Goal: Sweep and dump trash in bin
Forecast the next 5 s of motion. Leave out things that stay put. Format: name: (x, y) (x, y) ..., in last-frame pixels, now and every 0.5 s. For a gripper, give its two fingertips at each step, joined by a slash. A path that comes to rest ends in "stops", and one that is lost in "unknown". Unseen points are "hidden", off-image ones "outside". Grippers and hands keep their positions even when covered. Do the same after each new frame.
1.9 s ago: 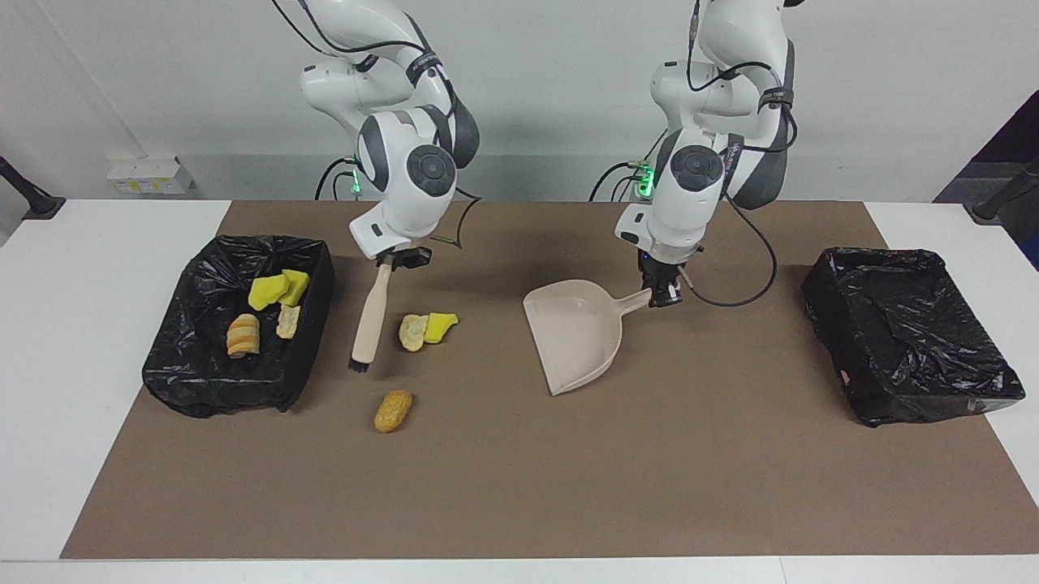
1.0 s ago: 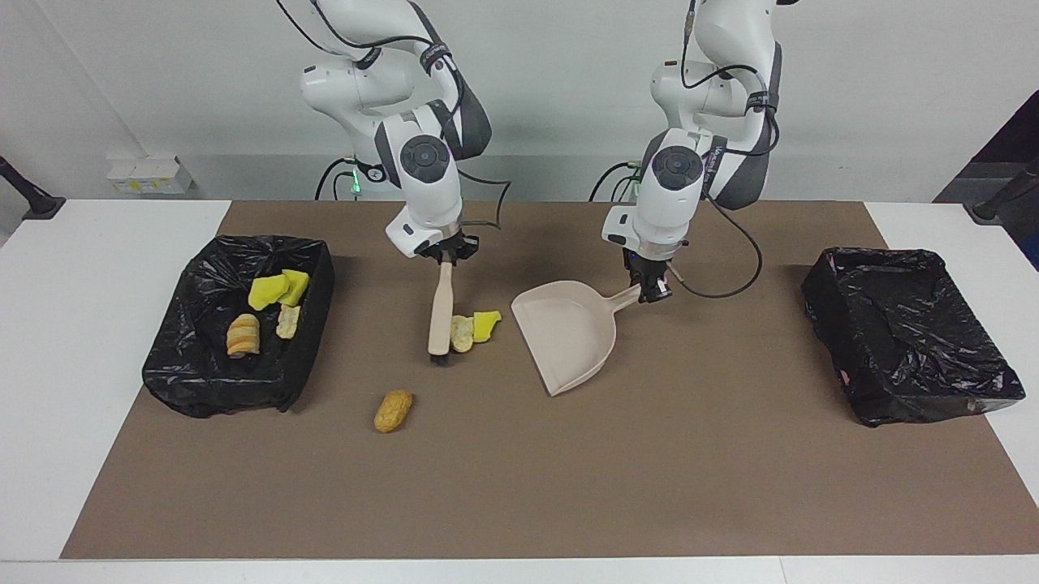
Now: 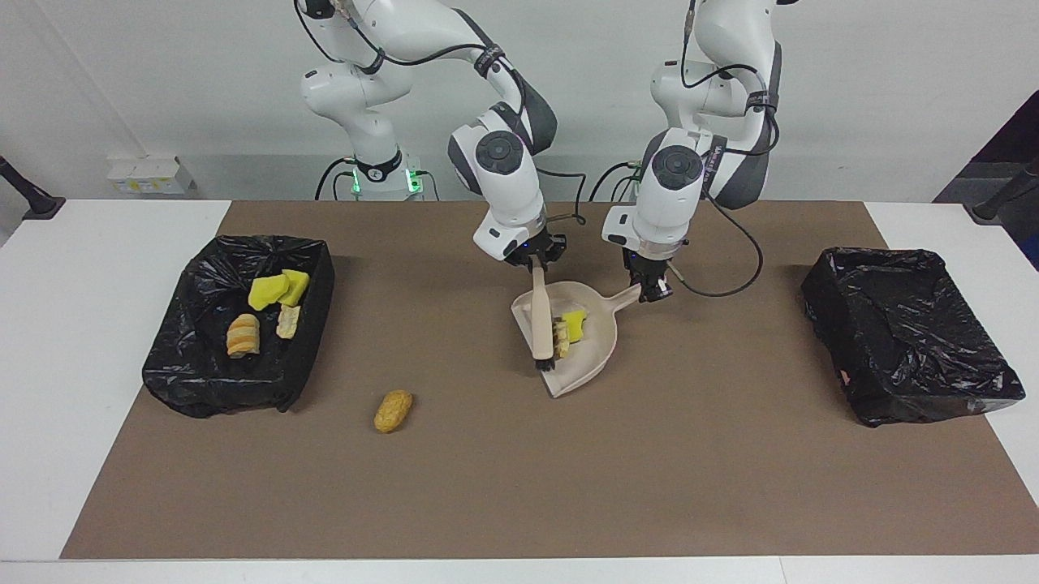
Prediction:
beige hand brush: (541, 316) (500, 340) (415, 387) (357, 418) (397, 413) (497, 365) (542, 325) (542, 309) (530, 302) (545, 275) (560, 255)
beige dustpan: (568, 333) (569, 333) (570, 334) (570, 334) (569, 334) (568, 331) (569, 332) (588, 337) (648, 335) (788, 320) (915, 308)
yellow sponge piece: (573, 326) (574, 326) (575, 326) (575, 326) (574, 325) (571, 321) (583, 318) (606, 318) (661, 314) (791, 297) (910, 284)
pale food slice: (558, 337) (541, 345) (536, 348) (534, 350) (534, 350) (537, 347) (573, 341) (604, 340) (664, 336) (803, 321) (928, 309)
brown oval potato: (393, 410) (393, 410) (393, 410) (395, 409) (419, 396) (505, 349) (555, 317) (584, 314) (635, 313) (762, 300) (881, 291)
robot's left gripper: (635, 289)/(643, 301) (635, 289)/(643, 300) (634, 287)/(643, 298) (628, 280)/(644, 299) (623, 280)/(639, 298) (627, 284)/(636, 294) (628, 284)/(637, 294) (639, 288)/(649, 298) (692, 283)/(704, 292) (813, 250)/(829, 258) (923, 230)/(941, 236)
robot's right gripper: (532, 271)/(544, 270) (492, 290)/(504, 287) (403, 338)/(416, 335) (315, 371)/(329, 368) (377, 363)/(389, 359) (469, 318)/(480, 315) (522, 275)/(532, 271) (514, 270)/(525, 266) (504, 260)/(515, 256) (516, 237)/(527, 236) (557, 215)/(567, 215)

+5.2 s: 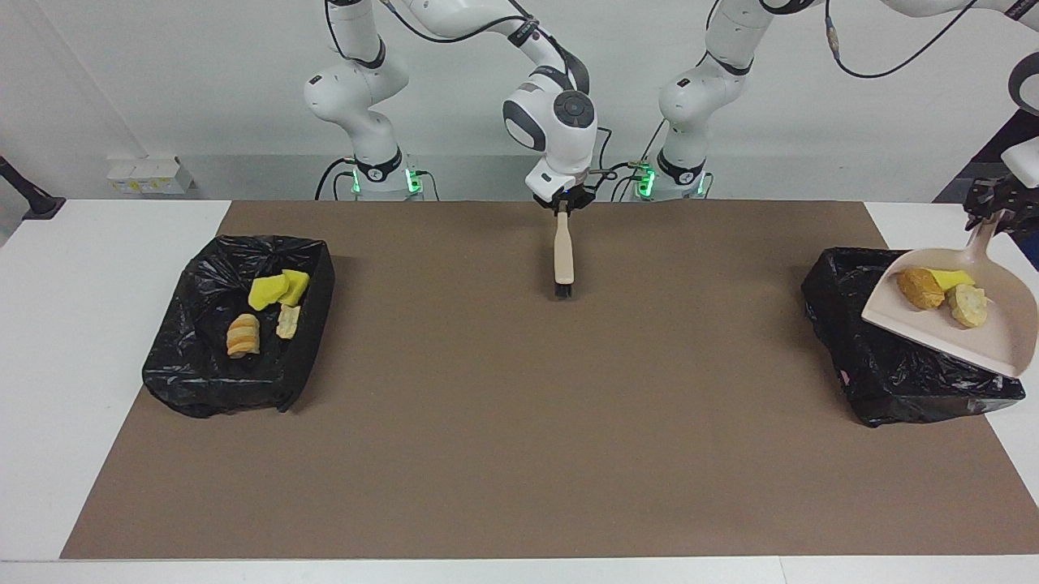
beige dustpan: (956, 305) (961, 269) (961, 276) (968, 283) (984, 286) (986, 284) (982, 281) (950, 290) (864, 318) (721, 345) (608, 387)
yellow sponge piece: (950, 281) (969, 247) (961, 261) (957, 276) (960, 286) (947, 292) (925, 310) hidden (916, 320) stops
pale food slice: (968, 305) (974, 272) (931, 291) (903, 300) (906, 295) (910, 294) (909, 294) hidden (909, 294) stops
brown oval potato: (920, 289) (932, 257) (885, 273) (854, 284) (854, 284) (854, 284) (854, 284) hidden (854, 284) stops
robot's left gripper: (969, 226)/(987, 233) (1025, 196)/outside outside outside outside outside outside outside (930, 232)/(951, 239) (737, 257)/(754, 262) (608, 307)/(623, 312)
robot's right gripper: (557, 215)/(567, 215) (555, 217)/(565, 217) (552, 218)/(569, 217) (538, 230)/(570, 231) (439, 229)/(481, 234) (348, 230)/(394, 236) (290, 219)/(346, 230) (285, 225)/(341, 237) (282, 212)/(340, 223) (285, 194)/(343, 204) (284, 195)/(341, 205)

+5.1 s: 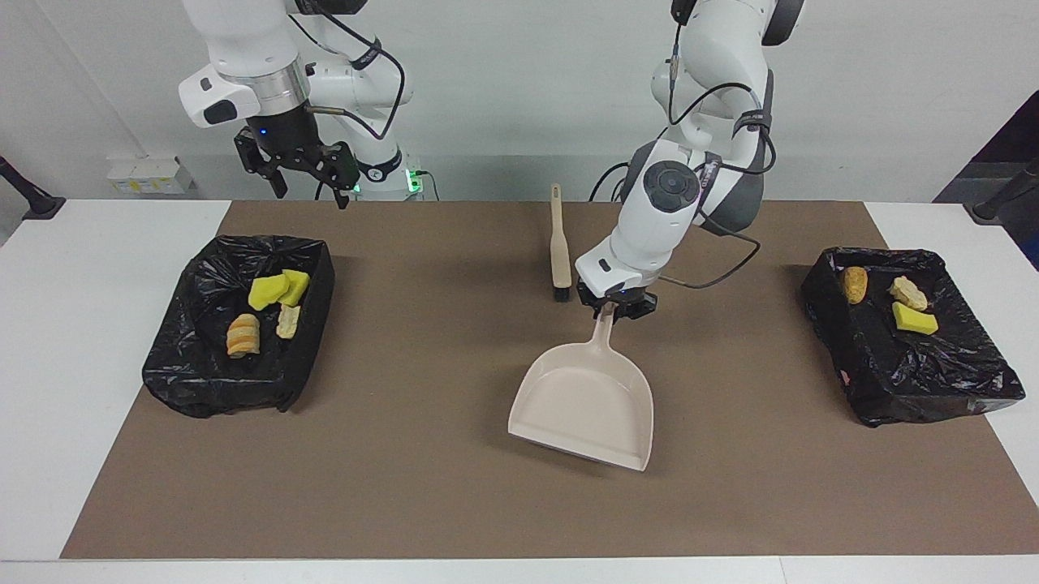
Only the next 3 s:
beige dustpan: (584, 399) (570, 399) (563, 399) stops
robot's left gripper: (598, 316)/(613, 321) (572, 321)/(587, 324) (558, 322)/(572, 324) (549, 328)/(582, 330) (628, 312)/(675, 314) (745, 263)/(797, 265) (801, 227)/(856, 226)

